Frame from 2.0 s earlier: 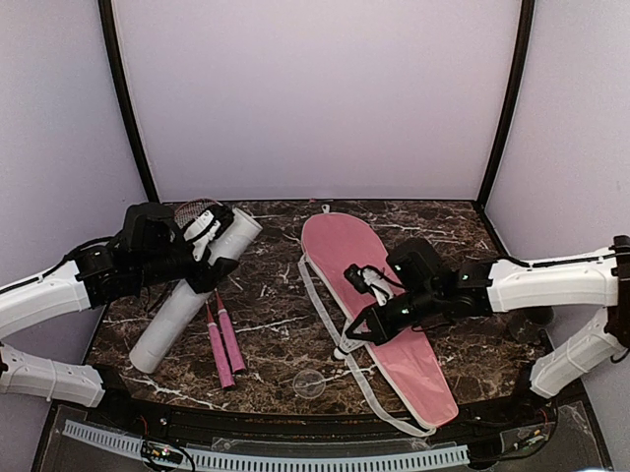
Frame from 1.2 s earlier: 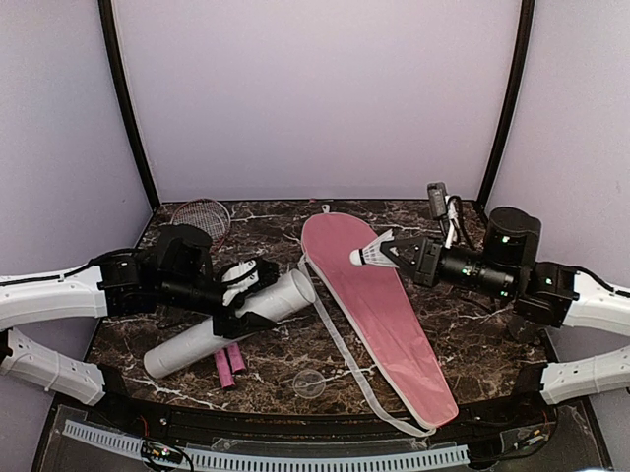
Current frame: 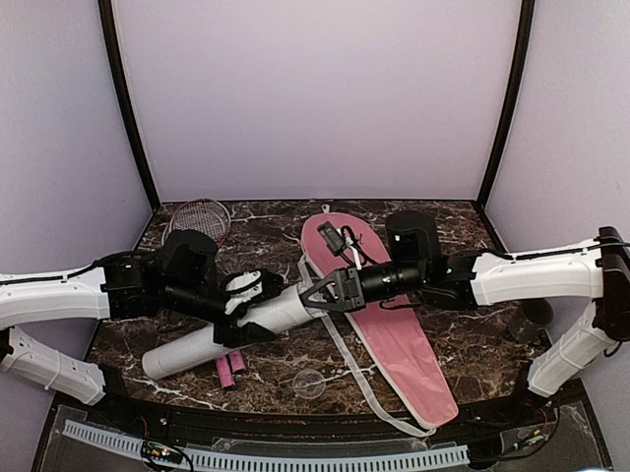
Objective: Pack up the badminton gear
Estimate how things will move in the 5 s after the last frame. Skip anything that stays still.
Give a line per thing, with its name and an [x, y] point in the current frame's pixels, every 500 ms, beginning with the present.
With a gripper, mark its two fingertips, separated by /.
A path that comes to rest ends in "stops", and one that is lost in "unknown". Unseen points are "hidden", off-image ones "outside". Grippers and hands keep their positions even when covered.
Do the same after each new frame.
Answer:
white shuttlecock tube: [232, 330] [231, 330] [230, 329] [220, 317] [210, 306] [210, 306] [211, 307] [212, 309] [215, 311] [223, 317] [231, 324]
clear plastic lid: [309, 383] [309, 383] [309, 383] [309, 383] [309, 383] [309, 383] [311, 381] [324, 366] [337, 345] [355, 291] [329, 275]
robot's left gripper: [274, 309]/[276, 338] [275, 310]/[277, 339] [271, 304]/[276, 332] [260, 287]/[269, 313] [242, 267]/[255, 291] [242, 268]/[255, 291] [243, 269]/[256, 293] [244, 270]/[257, 294] [251, 277]/[261, 301] [261, 287]/[268, 313] [270, 299]/[273, 327]
robot's right gripper: [300, 302]/[300, 302] [287, 306]/[287, 306] [292, 298]/[299, 296] [342, 261]/[357, 259] [327, 344]/[346, 339] [316, 370]/[329, 365] [315, 376]/[324, 372] [320, 373]/[320, 373] [353, 339]/[353, 339] [367, 290]/[367, 290] [335, 276]/[335, 276]

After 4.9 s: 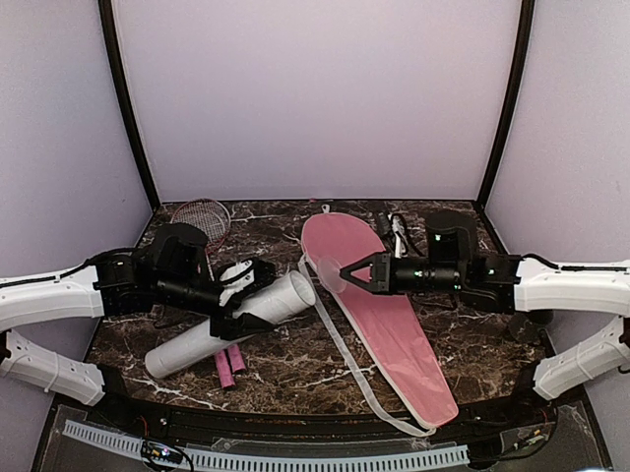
white shuttlecock tube: [231, 324] [231, 324] [231, 324] [229, 325] [229, 326] [228, 328] [226, 330] [222, 334] [217, 340] [224, 333] [230, 326]
clear plastic lid: [331, 274] [318, 281] [307, 287] [304, 284] [306, 287] [308, 293] [305, 296] [302, 301] [299, 307] [304, 297] [316, 306]
robot's left gripper: [270, 299]/[273, 327] [270, 299]/[273, 328] [271, 300]/[274, 329] [270, 299]/[274, 328] [271, 301]/[275, 330] [270, 301]/[275, 331] [269, 303]/[274, 332] [265, 307]/[270, 336] [261, 315]/[267, 342] [267, 307]/[273, 335] [272, 300]/[275, 330]
robot's right gripper: [341, 274]/[342, 274] [318, 286]/[319, 286] [315, 288]/[315, 288] [309, 287]/[309, 287] [311, 287]/[312, 287] [313, 291]/[313, 291] [312, 294]/[312, 294] [305, 299]/[306, 299] [301, 308]/[301, 308] [301, 296]/[314, 290] [321, 291]/[336, 287]

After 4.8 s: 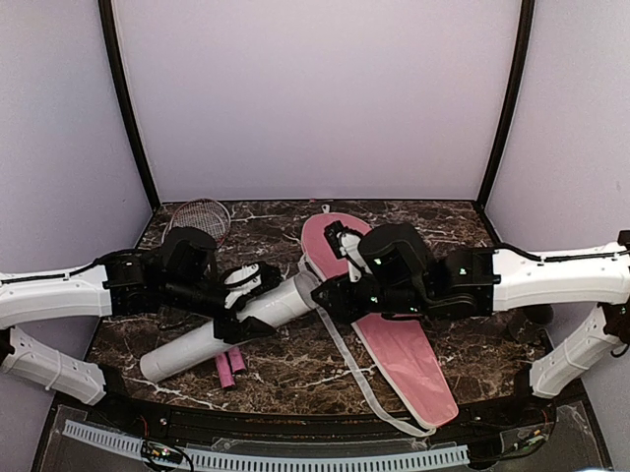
white shuttlecock tube: [229, 327] [230, 325] [230, 318] [230, 312] [235, 309] [251, 279] [287, 272] [295, 277] stops
clear plastic lid: [308, 289] [328, 331] [338, 351] [338, 351] [339, 341] [350, 282] [372, 208] [362, 164] [322, 185] [316, 191] [314, 193]
robot's left gripper: [270, 303]/[275, 332] [273, 301]/[276, 331] [261, 284]/[267, 316] [261, 282]/[267, 315] [264, 286]/[269, 319] [270, 238]/[278, 269] [300, 225]/[309, 252] [308, 235]/[316, 263] [306, 237]/[314, 266] stops
robot's right gripper: [313, 294]/[327, 288] [318, 284]/[333, 281] [336, 320]/[351, 316] [344, 346]/[355, 342] [351, 342]/[352, 341] [362, 281]/[362, 281] [385, 206]/[385, 206] [378, 158]/[378, 158] [328, 189]/[328, 190] stops

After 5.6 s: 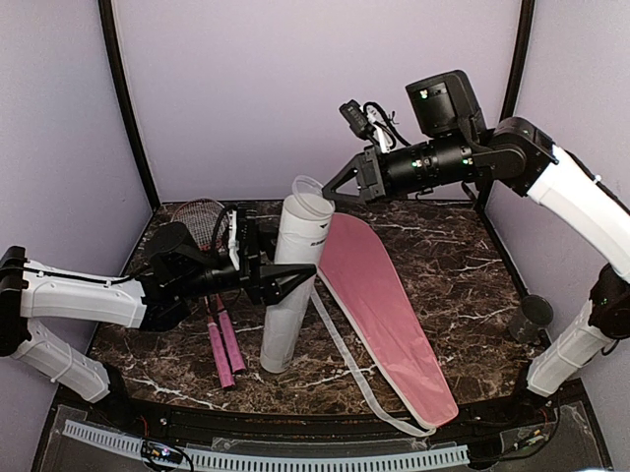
white shuttlecock tube: [293, 280] [294, 280] [294, 279] [294, 280] [294, 281] [293, 281] [269, 255] [163, 221] [127, 238] [121, 243] [121, 243]
clear plastic lid: [312, 196] [311, 200] [310, 204] [309, 204] [308, 204] [306, 202] [276, 169] [146, 135] [99, 166] [90, 176] [92, 177]
robot's left gripper: [308, 239]/[314, 270] [308, 240]/[314, 270] [309, 240]/[315, 270] [309, 240]/[315, 272] [311, 250]/[317, 283] [309, 248]/[316, 276] [281, 219]/[296, 239] [155, 178]/[177, 184] [103, 211]/[126, 209] [94, 215]/[128, 209] [91, 219]/[126, 212]
robot's right gripper: [323, 194]/[324, 194] [317, 193]/[329, 194] [309, 191]/[325, 193] [307, 200]/[324, 202] [301, 202]/[318, 204] [303, 198]/[327, 201] [363, 152]/[388, 161] [370, 194]/[397, 200] [368, 199]/[392, 206] [364, 198]/[388, 204] [362, 201]/[385, 207]

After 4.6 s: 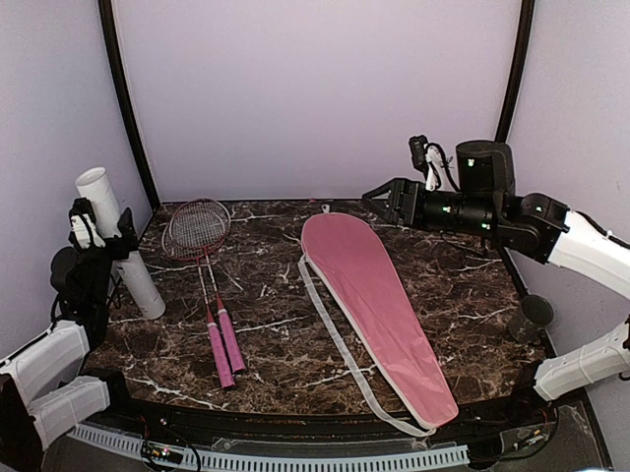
pink racket bag: [378, 312] [378, 312] [378, 312] [378, 312] [378, 312] [362, 312] [329, 309] [304, 312] [301, 320] [301, 324] [311, 329]
robot's left gripper: [94, 216]/[130, 210] [89, 223]/[123, 214] [109, 237]/[132, 225] [149, 258]/[168, 257] [200, 273]/[218, 283] [232, 277]/[257, 288] [238, 276]/[264, 279] [277, 275]/[299, 272] [295, 267]/[309, 265] [301, 270]/[305, 270] [313, 266]/[313, 266]
robot's right gripper: [364, 198]/[388, 205] [360, 204]/[384, 209] [351, 256]/[377, 255] [341, 314]/[367, 306] [339, 312]/[362, 304] [345, 309]/[346, 309] [314, 269]/[315, 269] [317, 291]/[318, 292] [312, 292]/[313, 292] [311, 298]/[311, 298] [323, 295]/[339, 300]

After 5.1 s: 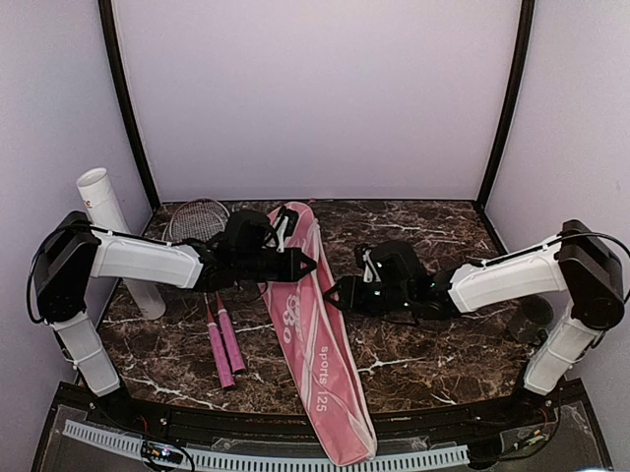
pink racket bag: [313, 329] [316, 326] [324, 309] [330, 311] stops
robot's left gripper: [314, 266]/[314, 266] [320, 262]/[321, 262] [334, 234]/[335, 235] [321, 244]/[335, 248] [255, 260]/[272, 259] [221, 276]/[234, 274] [216, 284]/[226, 281] [213, 281]/[223, 278] [207, 280]/[219, 276] [213, 289]/[219, 287] [221, 289]/[223, 288]
robot's right gripper: [326, 295]/[342, 299] [330, 299]/[332, 300] [350, 288]/[351, 288] [355, 291]/[365, 295] [377, 281]/[398, 290] [390, 285]/[411, 294] [392, 283]/[413, 293] stops

